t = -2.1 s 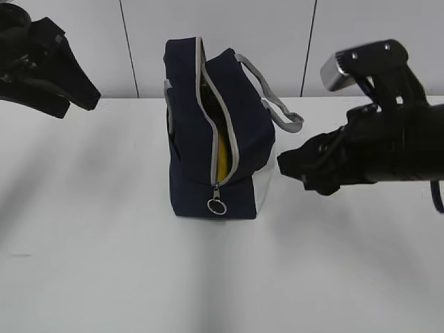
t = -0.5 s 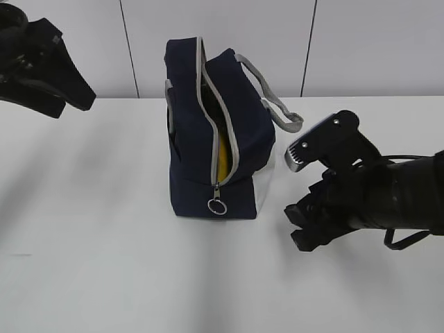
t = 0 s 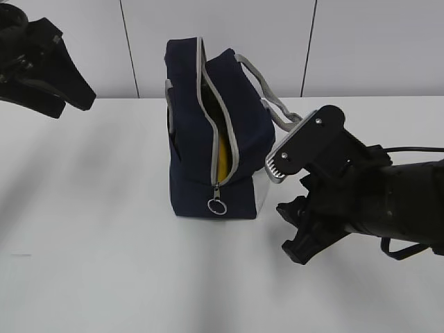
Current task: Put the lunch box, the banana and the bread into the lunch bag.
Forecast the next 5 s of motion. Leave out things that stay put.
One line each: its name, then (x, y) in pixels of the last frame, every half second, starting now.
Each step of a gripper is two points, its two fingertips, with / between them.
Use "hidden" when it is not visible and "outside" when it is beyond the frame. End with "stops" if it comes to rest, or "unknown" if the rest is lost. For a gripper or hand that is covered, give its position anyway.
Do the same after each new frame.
robot's right gripper: (273, 224)/(292, 198) (186, 275)/(203, 241) (259, 300)/(274, 273) (274, 222)/(294, 200) (259, 208)/(283, 188) (240, 224)/(259, 205) (227, 232)/(242, 213) (210, 230)/(220, 216) (211, 226)/(218, 216) (213, 216)/(214, 215) (213, 212)/(213, 212)

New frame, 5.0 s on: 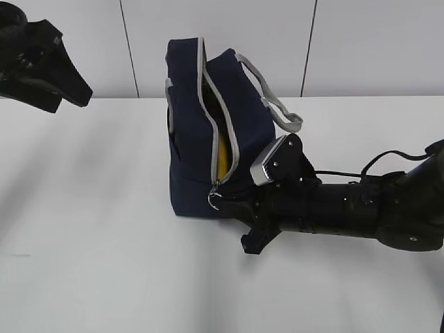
navy lunch bag: (217, 133) (217, 133) (217, 133) (217, 132) (213, 130) (208, 128) (207, 122) (207, 118) (208, 113) (208, 108) (207, 108)
robot's left gripper: (67, 110)/(93, 103) (67, 109)/(93, 103) (67, 109)/(93, 103) (67, 109)/(93, 103) (67, 109)/(93, 103) (68, 104)/(94, 98) (114, 100)/(133, 96) (128, 111)/(145, 109) (131, 107)/(148, 104) (133, 105)/(149, 101) (163, 87)/(181, 88)
robot's right gripper: (213, 212)/(213, 212) (215, 218)/(215, 218) (213, 194)/(214, 194) (208, 180)/(208, 180) (198, 160)/(198, 160) (186, 113)/(186, 113) (186, 92)/(186, 92) (182, 62)/(182, 62) (189, 57)/(189, 57) (189, 35)/(190, 35) (189, 31)/(189, 31)

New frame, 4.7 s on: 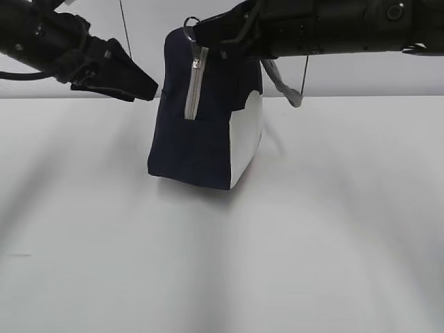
navy lunch bag: (208, 108) (206, 108) (210, 111) (214, 113) (210, 118) (207, 123) (204, 128) (202, 133) (199, 138) stops
robot's left gripper: (145, 96)/(161, 94) (169, 94)/(186, 94) (194, 108)/(200, 109) (195, 115)/(196, 115) (189, 130)/(189, 130) (172, 149)/(172, 149) (165, 157)/(165, 157) (146, 151)/(160, 154) (138, 96)/(157, 96) (144, 93)/(163, 92) (156, 96)/(164, 95)
robot's right gripper: (189, 33)/(189, 33) (188, 31)/(188, 31) (187, 33)/(187, 32) (193, 31)/(193, 31) (195, 11)/(196, 11) (188, 9)/(188, 9) (187, 12)/(188, 12) (182, 39)/(183, 39) stops

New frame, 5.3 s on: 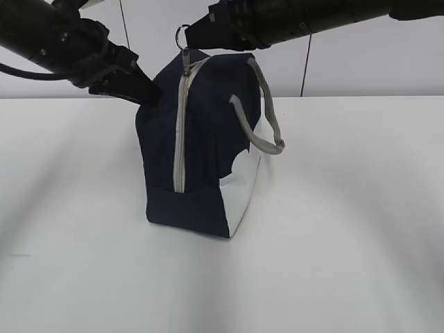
navy lunch bag: (199, 140) (200, 140) (200, 140) (199, 142) (198, 143) (195, 147) (194, 147) (193, 144) (193, 144) (195, 145) (197, 146)
robot's left gripper: (163, 100)/(166, 100) (165, 105)/(166, 105) (166, 109)/(166, 109) (165, 115)/(165, 115) (160, 122)/(161, 122) (156, 126)/(157, 126) (156, 126)/(156, 126) (130, 73)/(139, 71) (135, 39)/(151, 29) (164, 54)/(178, 43) (175, 67)/(189, 56)
robot's right gripper: (181, 39)/(181, 39) (188, 33)/(189, 33) (199, 22)/(199, 22) (195, 25)/(195, 25) (195, 31)/(195, 31) (194, 45)/(194, 45) (200, 59)/(200, 59) (191, 32)/(191, 32) stops

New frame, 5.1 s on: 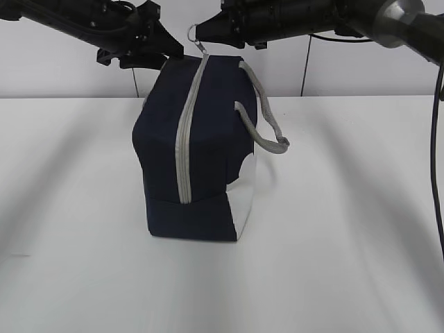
robot's left gripper: (176, 66)/(189, 55) (179, 63)/(190, 53) (182, 64)/(185, 62) (184, 63)/(184, 63) (187, 49)/(188, 49) (191, 56)/(191, 55) (191, 56)/(191, 55) (191, 55)/(192, 55) (163, 62)/(181, 55) (120, 58)/(147, 46) (59, 35)/(89, 25)
robot's right gripper: (190, 35)/(190, 35) (190, 35)/(190, 35) (190, 35)/(190, 35) (201, 31)/(201, 31) (206, 39)/(206, 39) (207, 57)/(207, 57) (207, 70)/(207, 70) (211, 43)/(222, 53) outside/(216, 3) outside (226, 3)/(234, 19)

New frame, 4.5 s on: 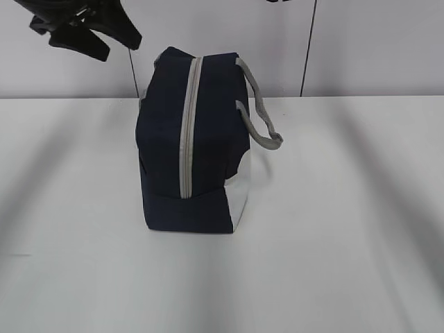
robot's left gripper: (117, 59)/(144, 47) (55, 34)/(86, 24) outside outside outside stops
robot's right gripper: outside (227, 5)/(235, 20) (300, 85)/(316, 92) (332, 147)/(348, 151) (331, 153)/(346, 155) (327, 157)/(342, 159) (325, 159)/(339, 161) (324, 161)/(338, 163) (345, 138)/(361, 142) (379, 169)/(397, 169) (403, 145)/(421, 146)

